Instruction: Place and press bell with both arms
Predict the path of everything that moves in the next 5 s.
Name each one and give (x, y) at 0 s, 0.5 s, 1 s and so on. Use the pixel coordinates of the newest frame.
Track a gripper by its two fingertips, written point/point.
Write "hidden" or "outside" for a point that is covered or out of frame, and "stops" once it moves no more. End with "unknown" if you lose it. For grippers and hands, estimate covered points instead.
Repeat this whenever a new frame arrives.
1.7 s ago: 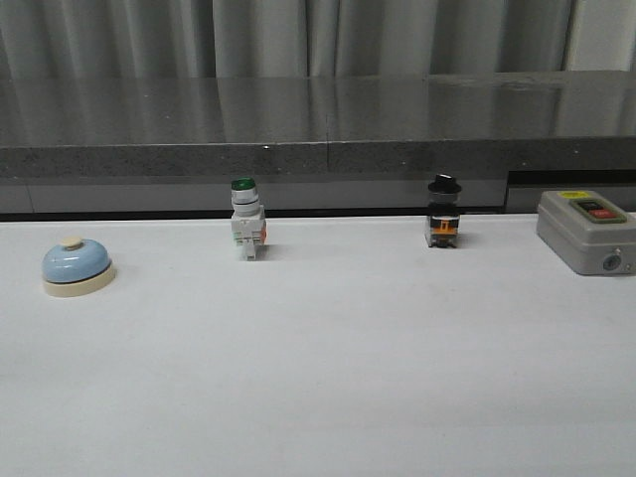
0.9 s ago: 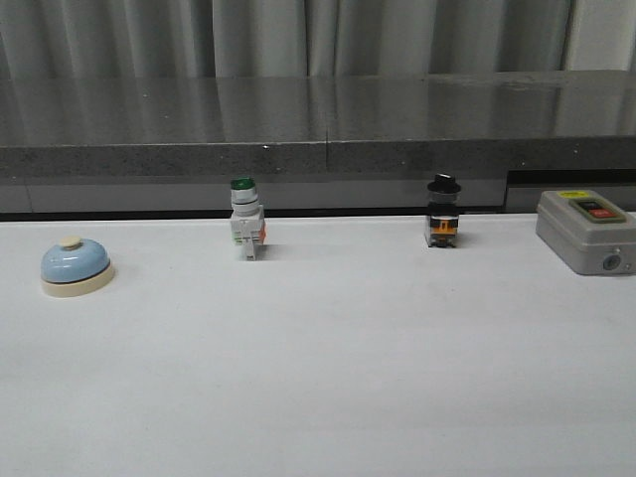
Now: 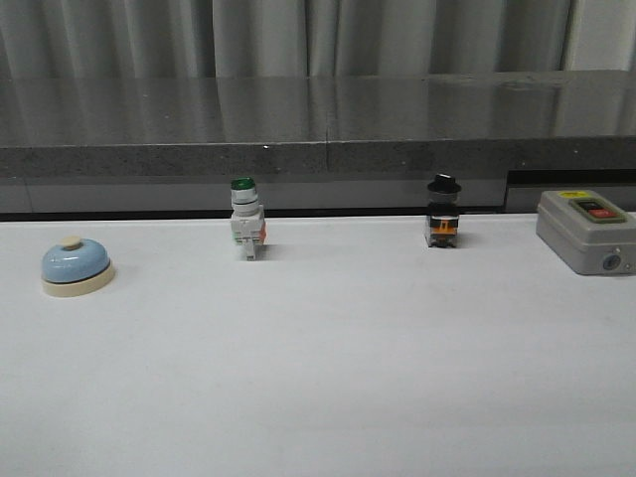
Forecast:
blue bell with cream base: (78, 268) (78, 268) (78, 268) (78, 268) (78, 268) (78, 268) (98, 252) (148, 210) (199, 168) (295, 241) (323, 316)
left gripper: outside outside outside (0, 139)/(66, 131) (8, 213)/(101, 208) (24, 257)/(109, 254) (51, 251)/(127, 250) (106, 207)/(177, 209) (162, 162)/(227, 168) (262, 232)/(323, 246) (288, 303)/(354, 324)

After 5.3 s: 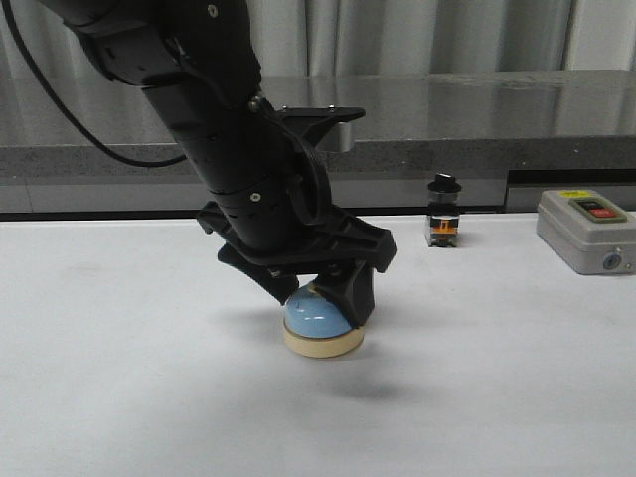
left gripper: (285, 303)/(359, 326) (191, 197)/(272, 205) (98, 90)/(185, 83) (0, 35)/(75, 21) outside outside outside outside outside outside outside

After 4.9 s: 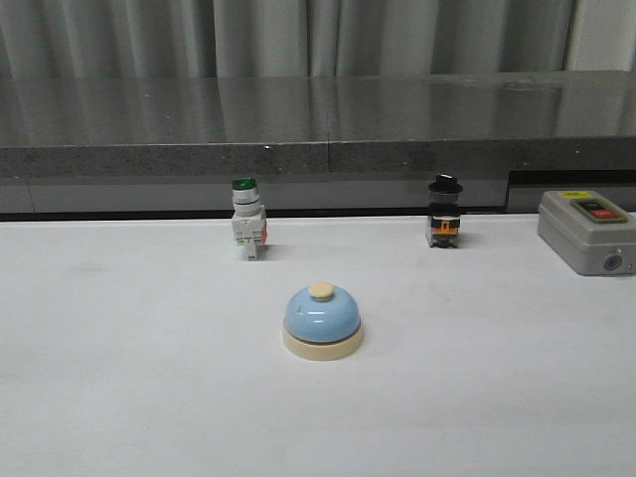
right gripper: outside outside outside outside outside (349, 236)/(358, 243) (331, 251)/(340, 258) (313, 268)/(322, 274) (371, 176)/(380, 183) (429, 82)/(438, 89) outside

